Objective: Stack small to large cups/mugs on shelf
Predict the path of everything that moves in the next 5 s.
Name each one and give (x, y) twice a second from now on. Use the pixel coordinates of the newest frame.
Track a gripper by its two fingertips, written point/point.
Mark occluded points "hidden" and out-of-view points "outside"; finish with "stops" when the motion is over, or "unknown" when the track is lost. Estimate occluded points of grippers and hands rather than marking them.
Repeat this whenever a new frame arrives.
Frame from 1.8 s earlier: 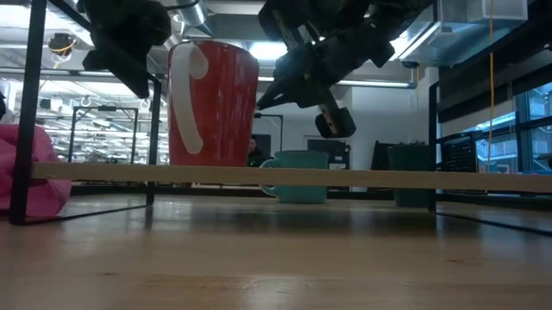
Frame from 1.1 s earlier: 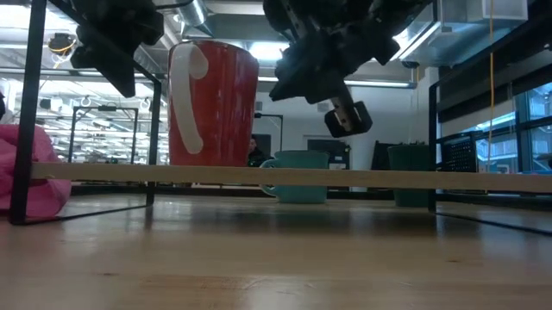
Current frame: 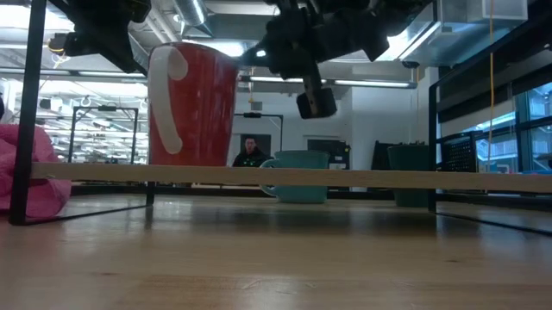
robot's left gripper: (137, 82)/(138, 82) (136, 82)/(137, 81) (136, 82)/(137, 81) (158, 62)/(159, 61) (213, 41)/(213, 39) (259, 38)/(259, 37) (261, 57)/(261, 55) (258, 57)/(258, 55) (268, 67)/(268, 66) (263, 72)/(263, 70) (265, 83)/(265, 81)
robot's right gripper: (238, 57)/(238, 58) (241, 63)/(241, 65) (232, 52)/(232, 53) (238, 31)/(239, 32) (260, 6)/(261, 7) (296, 1)/(296, 1) (298, 6)/(298, 7) (298, 6)/(298, 7) (302, 13)/(303, 14) (315, 16)/(315, 17) (330, 10)/(330, 10)

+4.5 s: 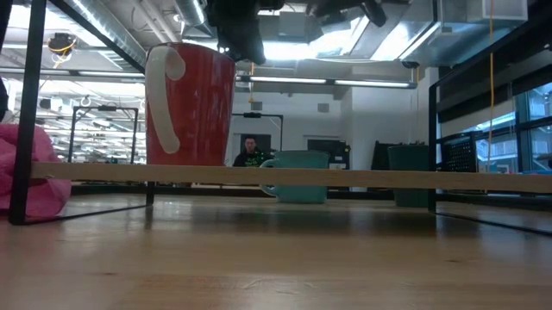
red mug with white handle: (189, 104) (189, 104) (183, 103) (178, 102) (166, 101) (145, 99) stops
robot's left gripper: (263, 72)/(263, 70) (265, 83)/(265, 81) (271, 93)/(271, 92) (253, 102)/(253, 101) (239, 103)/(239, 101) (221, 109)/(221, 108) (249, 89)/(249, 88) (216, 44)/(216, 43) (198, 34)/(199, 33) (193, 30)/(194, 28) (202, 25)/(202, 24)
robot's right gripper: (315, 16)/(315, 17) (330, 10)/(330, 10) (338, 13)/(338, 14) (338, 13)/(338, 14) (338, 14)/(339, 15) (339, 15)/(339, 15) (342, 18)/(342, 19) (344, 20)/(344, 21) (355, 28)/(355, 29) (344, 15)/(345, 15) (344, 15)/(344, 16)

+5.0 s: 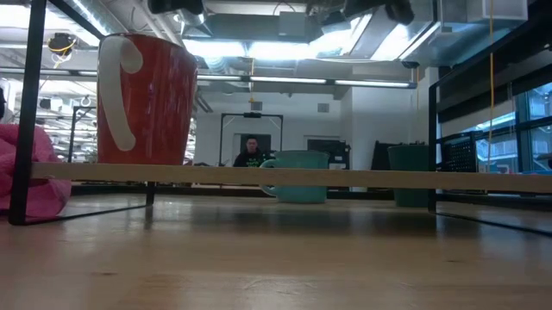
robot's left gripper: (202, 25)/(202, 24) (210, 39)/(210, 38) (215, 40)/(215, 39) (215, 40)/(215, 39) (220, 37)/(221, 35) (220, 38)/(221, 37) stops
robot's right gripper: (344, 15)/(344, 16) (343, 24)/(343, 25) (357, 43)/(357, 43) (405, 76)/(406, 77) (421, 127)/(429, 129) (419, 146)/(430, 148) (407, 143)/(417, 146) (391, 126)/(401, 131) (408, 133)/(418, 136) (406, 142)/(415, 144) (403, 152)/(412, 153)

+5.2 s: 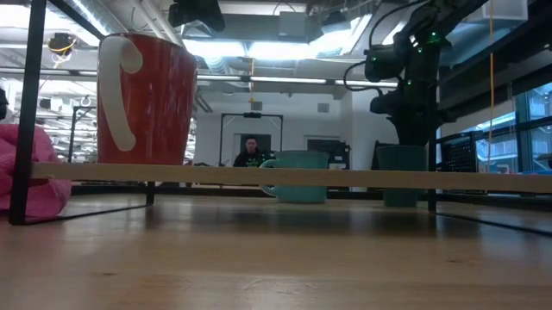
dark green plastic cup: (401, 175) (400, 175) (383, 137) (366, 100) (349, 62) (298, 55) (259, 53) (238, 56) (222, 71) (233, 89) (235, 100)
robot's left gripper: (223, 40)/(224, 39) (223, 40)/(224, 39) (223, 40)/(224, 39) (224, 41)/(224, 40) (224, 41)/(224, 40) (205, 12)/(205, 11) outside outside outside outside outside
robot's right gripper: (403, 155)/(412, 156) (407, 155)/(409, 156) (405, 154)/(405, 154) (384, 110)/(384, 110) (360, 50)/(360, 51) (313, 49)/(314, 50) (280, 45)/(281, 46) (269, 47)/(270, 48) (254, 64)/(255, 65) (265, 76)/(266, 77) (262, 83)/(264, 83)

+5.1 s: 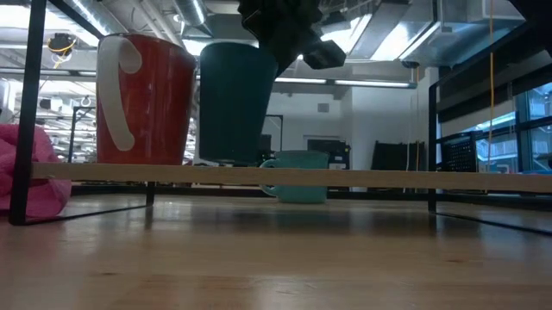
robot's left gripper: outside outside outside outside (144, 0)/outside (144, 0)/outside (144, 0)/outside (144, 0)/outside (143, 1)/outside outside (157, 11)/(157, 9)
robot's right gripper: (263, 83)/(264, 84) (259, 81)/(261, 83) (255, 79)/(258, 81) (263, 83)/(266, 85) (255, 77)/(270, 88) (258, 67)/(270, 76) (295, 77)/(296, 77) (292, 74)/(292, 74) (280, 85)/(280, 85) (308, 86)/(311, 87) (293, 102)/(297, 104)

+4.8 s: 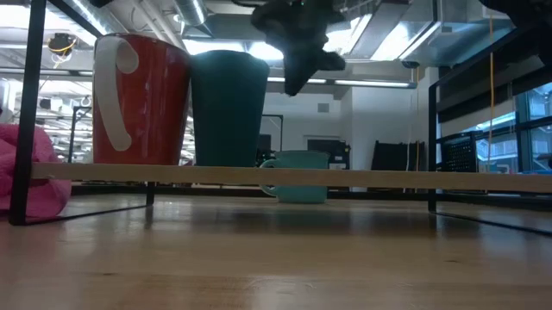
light teal mug: (298, 177) (298, 177) (298, 177) (302, 177) (309, 177) (315, 177) (309, 176) (299, 176) stops
robot's left gripper: (152, 3)/(151, 1) (163, 20)/(163, 18) (168, 36)/(169, 34) (170, 48)/(171, 47) (169, 51)/(170, 50) (169, 54)/(170, 53) stops
robot's right gripper: (289, 93)/(291, 95) (310, 113)/(320, 117) (319, 141)/(330, 144) (317, 154)/(330, 158) (323, 161)/(329, 162) (330, 162)/(332, 162) (328, 161)/(331, 163) (306, 156)/(307, 157) (306, 154)/(310, 156) (319, 146)/(328, 149) (318, 147)/(327, 149)

